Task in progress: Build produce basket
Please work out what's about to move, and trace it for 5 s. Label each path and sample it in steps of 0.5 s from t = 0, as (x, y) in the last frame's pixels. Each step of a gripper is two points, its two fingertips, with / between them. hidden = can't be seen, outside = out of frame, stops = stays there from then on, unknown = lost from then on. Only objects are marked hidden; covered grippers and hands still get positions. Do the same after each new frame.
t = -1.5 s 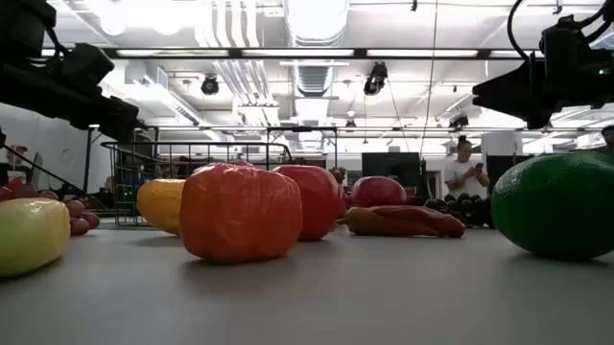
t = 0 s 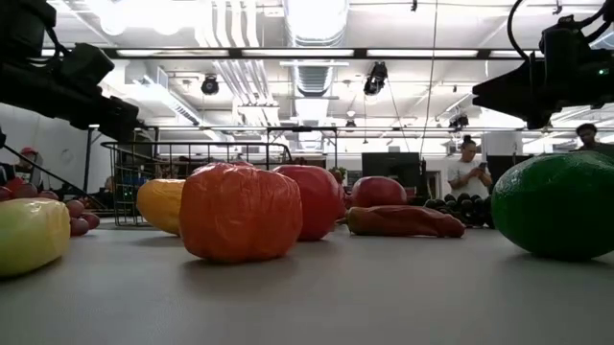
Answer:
yellow pepper: (186, 207) (186, 207) (186, 207) (186, 207) (186, 207) (186, 207) (186, 207) (186, 207) (186, 207) (184, 207) (189, 177)
robot's left gripper: (132, 123)/(136, 126) (132, 123)/(136, 126) (132, 123)/(136, 126) (155, 120)/(158, 115) (154, 113)/(157, 109) (174, 31)/(175, 24) outside (243, 37)/(245, 30) (201, 129)/(193, 121) (212, 175)/(191, 185) (193, 196)/(175, 207)
robot's right gripper: (473, 108)/(474, 114) (473, 108)/(474, 114) (473, 108)/(474, 114) (474, 114)/(473, 106) (471, 96)/(472, 101) (471, 88)/(472, 94) (479, 31)/(478, 40) (489, 8)/(486, 16) (489, 9)/(486, 16) (487, 14)/(484, 19) (486, 14)/(484, 20)

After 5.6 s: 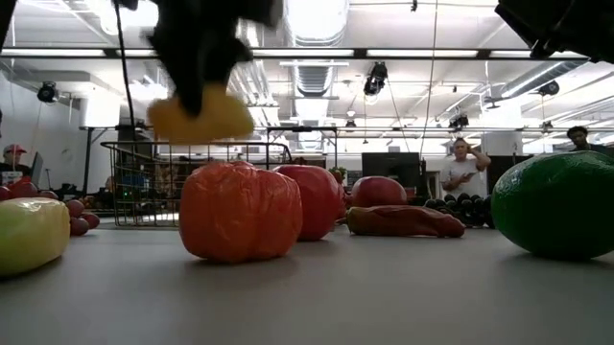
yellow pepper: (201, 117) (195, 143) (189, 169) (192, 180) (195, 196) hidden (205, 208) stops
robot's left gripper: (216, 107)/(200, 103) (229, 111)/(228, 113) (185, 170)/(185, 175) (194, 170)/(196, 177) (194, 170)/(197, 179) (233, 129)/(240, 132) (278, 36)/(282, 24) (265, 20)/(270, 10) (262, 33)/(267, 24) (260, 19)/(265, 9) (248, 13)/outside
robot's right gripper: (486, 14)/(484, 20) (486, 14)/(484, 19) (487, 14)/(484, 19) (486, 14)/(484, 19) (486, 15)/(484, 20) (482, 29)/(479, 33) (477, 41)/(473, 51) (458, 29)/(457, 42) (412, 37)/(417, 46) (405, 70)/(411, 73) (405, 105)/(414, 110)

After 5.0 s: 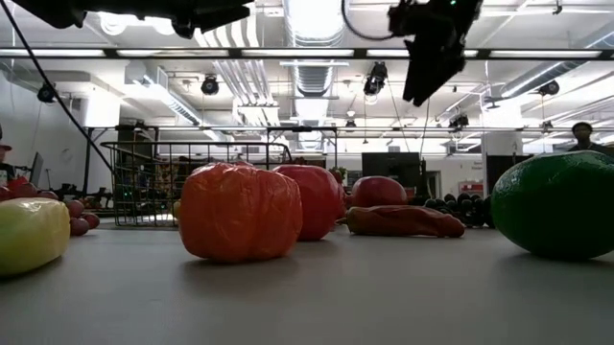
red pomegranate: (378, 200) (378, 200) (378, 200) (377, 200) (372, 189) (349, 134) (316, 87) (305, 72) (305, 73) (305, 81) (288, 97)
robot's left gripper: (248, 13)/outside (248, 16)/(252, 4) (248, 16)/(252, 4) (247, 15)/(251, 2) (248, 15)/(252, 2) (249, 13)/outside outside (307, 45)/(318, 28) (310, 40)/(313, 36) (312, 44)/(312, 44) (301, 52)/(301, 52)
robot's right gripper: (405, 105)/(414, 110) (396, 161)/(385, 160) (387, 182)/(377, 185) (383, 193)/(373, 196) (381, 189)/(373, 191) (354, 112)/(346, 125) (324, 55)/(322, 69) (319, 63)/(317, 76) (319, 63)/(318, 76) (319, 59)/(317, 77) (336, 60)/(340, 75)

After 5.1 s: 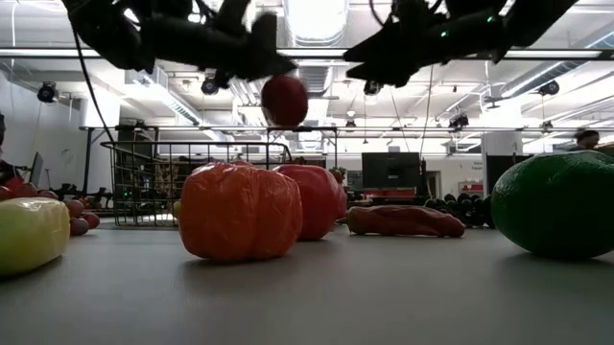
red pomegranate: (284, 101) (249, 163) hidden hidden hidden hidden hidden hidden hidden hidden hidden
robot's left gripper: (290, 72)/(290, 72) (260, 138)/(260, 138) (258, 162)/(258, 162) (257, 166)/(257, 166) (254, 167)/(259, 167) (257, 133)/(263, 133) (253, 96)/(258, 95) (254, 92)/(260, 91) stops
robot's right gripper: (346, 56)/(349, 72) (367, 63)/(368, 80) (365, 76)/(365, 92) (365, 76)/(365, 92) (365, 76)/(366, 93) (366, 83)/(373, 109) (371, 100)/(385, 126) (371, 100)/(386, 127) (371, 95)/(385, 125) (372, 89)/(385, 122) (371, 95)/(385, 128)

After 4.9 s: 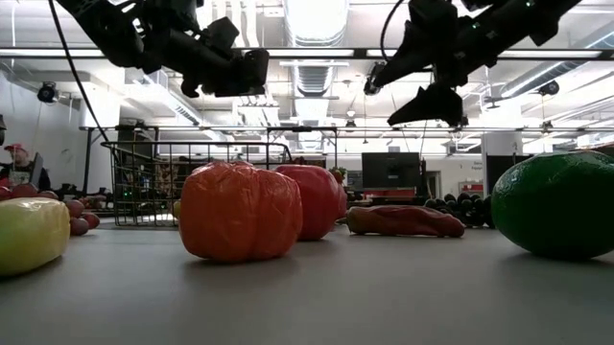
long red chili pepper: (405, 221) (405, 221) (405, 221) (400, 211) (385, 158) (370, 84) (366, 58) (366, 58) (366, 58) (361, 60) (349, 65)
robot's left gripper: (255, 92)/(260, 91) (256, 90)/(262, 89) (258, 83)/(264, 82) (263, 65)/(268, 62) (275, 44)/(280, 40) (290, 16)/(292, 10) outside (321, 23)/outside (339, 31)/(346, 11) (341, 28)/(344, 18) (336, 36)/(340, 28)
robot's right gripper: (375, 87)/(388, 121) (396, 161)/(393, 168) (402, 211)/(394, 207) (402, 232)/(398, 227) (392, 169)/(389, 168) (361, 78)/(361, 81) (359, 64)/(359, 67) (359, 64)/(359, 67) (359, 64)/(359, 67) (359, 64)/(359, 69) (359, 57)/(364, 70)

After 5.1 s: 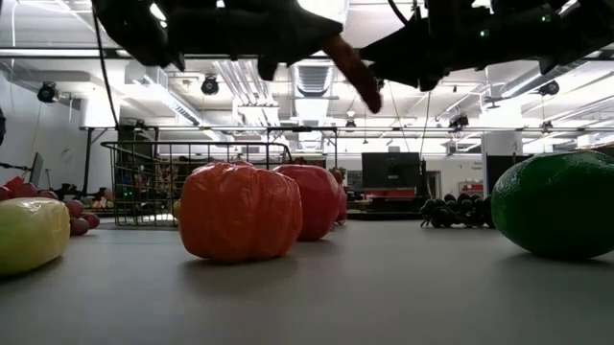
long red chili pepper: (347, 65) (253, 80) (208, 137) (198, 165) (188, 174) hidden hidden hidden hidden hidden hidden
robot's left gripper: (331, 40)/(335, 32) (248, 58)/(256, 58) (208, 108)/(218, 111) (190, 141)/(200, 144) (185, 146)/(197, 148) (180, 145)/(197, 149) (175, 133)/(191, 138) (202, 131)/(216, 135) (247, 97)/(258, 98) (257, 84)/(267, 86) (257, 81)/(267, 83)
robot's right gripper: (360, 57)/(366, 71) (362, 59)/(372, 74) (363, 61)/(372, 76) (363, 64)/(372, 78) (363, 64)/(372, 78) (363, 64)/(372, 79) (363, 66)/(372, 80) (364, 69)/(373, 83) (362, 72)/(373, 89) (361, 107)/(377, 116) (367, 119)/(368, 113)

